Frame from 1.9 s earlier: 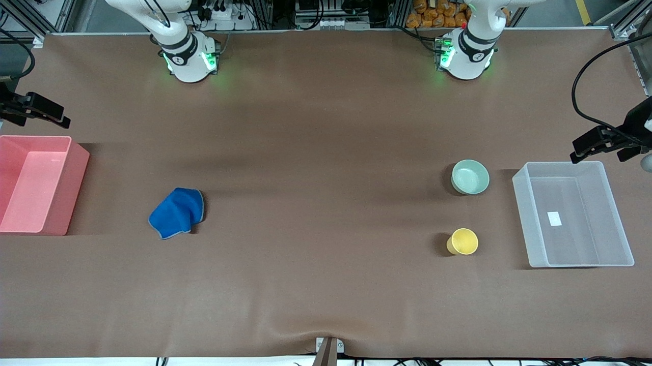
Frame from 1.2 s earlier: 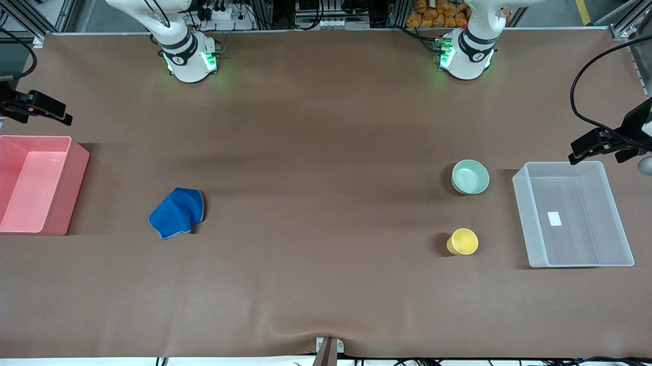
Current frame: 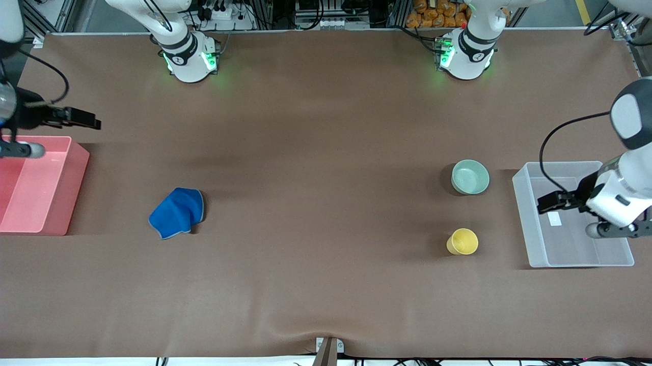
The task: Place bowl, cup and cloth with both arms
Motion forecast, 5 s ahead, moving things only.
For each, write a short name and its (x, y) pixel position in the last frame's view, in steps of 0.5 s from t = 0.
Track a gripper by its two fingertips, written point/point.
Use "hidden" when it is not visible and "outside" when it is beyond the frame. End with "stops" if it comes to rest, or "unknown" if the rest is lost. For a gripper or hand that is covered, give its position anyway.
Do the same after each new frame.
blue cloth: (177, 212) (177, 212) (177, 212) (177, 212) (177, 212) (177, 212) (177, 212) (177, 211) (174, 211) (160, 212) (131, 206)
yellow cup: (463, 242) (463, 242) (463, 242) (463, 242) (463, 244) (473, 247) (495, 247) (519, 247) (578, 241) (579, 240) (572, 245)
robot's left gripper: (540, 211)/(577, 209) (513, 234)/(546, 233) (485, 242)/(516, 242) (471, 248)/(500, 248) (473, 250)/(489, 250) (476, 250)/(477, 250) (487, 251)/(488, 251) (536, 247)/(537, 246) (599, 240)/(600, 240) (597, 240)/(598, 240) (589, 245)/(590, 245)
robot's right gripper: (64, 125)/(99, 125) (111, 168)/(143, 167) (130, 194)/(161, 191) (138, 198)/(167, 200) (151, 195)/(178, 201) (159, 196)/(183, 205) (162, 197)/(186, 206) (170, 201)/(184, 206) (175, 206)/(176, 206) (159, 208)/(160, 209) (132, 201)/(133, 202)

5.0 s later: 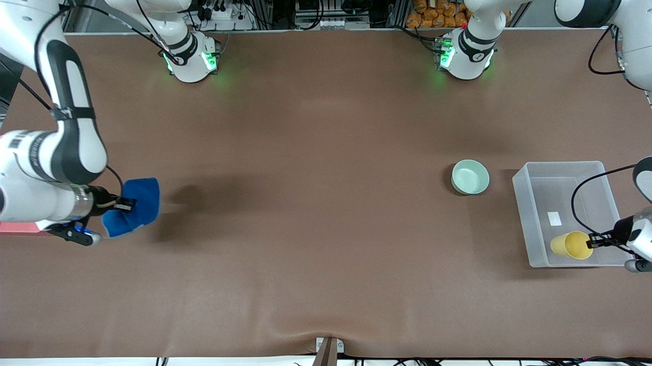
blue cloth: (132, 206) (77, 186) (13, 164) (11, 176) (15, 182) (23, 186) (27, 189) stops
robot's left gripper: (590, 245)/(591, 245) (581, 248)/(582, 248) (575, 249)/(576, 249) (571, 251)/(583, 250) (584, 244)/(601, 244) (565, 230)/(594, 231) (532, 214)/(563, 214) (500, 196)/(529, 196) (483, 191)/(508, 191) (475, 182)/(498, 183) (480, 180)/(490, 181)
robot's right gripper: (133, 202)/(134, 202) (75, 181)/(76, 181) outside outside (14, 176)/(15, 175) (18, 180)/(19, 180) (11, 182)/(30, 179) outside/(25, 184) outside/(18, 181) (2, 178)/(38, 180) (22, 152)/(56, 156)

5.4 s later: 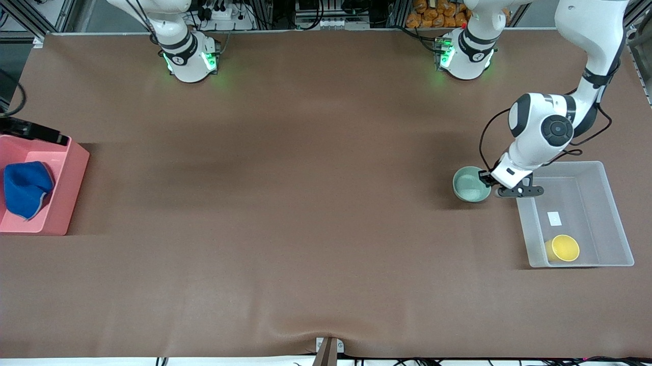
mint green bowl: (472, 184) (503, 197) (525, 199) (546, 201) (562, 202) (556, 202) stops
robot's left gripper: (488, 185)/(489, 185) (522, 196)/(523, 195) (577, 195)/(578, 195) (596, 190)/(597, 190) (577, 202)/(578, 202) (570, 201)/(573, 201) (571, 206)/(589, 206) (576, 212)/(609, 214) (559, 213)/(593, 215) (547, 207)/(583, 208) (556, 184)/(595, 186)
robot's right gripper: (33, 134)/(68, 141) (36, 124)/(73, 130) (19, 116)/(60, 121) (14, 123)/(56, 128) (19, 122)/(58, 126) (15, 121)/(54, 126) (14, 121)/(53, 126) (16, 123)/(55, 128) stops

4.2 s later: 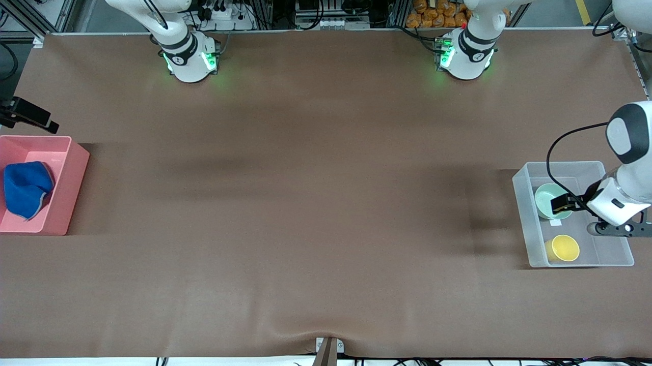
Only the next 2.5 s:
robot's left gripper: (555, 211)/(590, 212) (546, 202)/(584, 202) (568, 167)/(608, 171) (569, 147)/(611, 152) (572, 169)/(615, 174) (578, 171)/(621, 173)

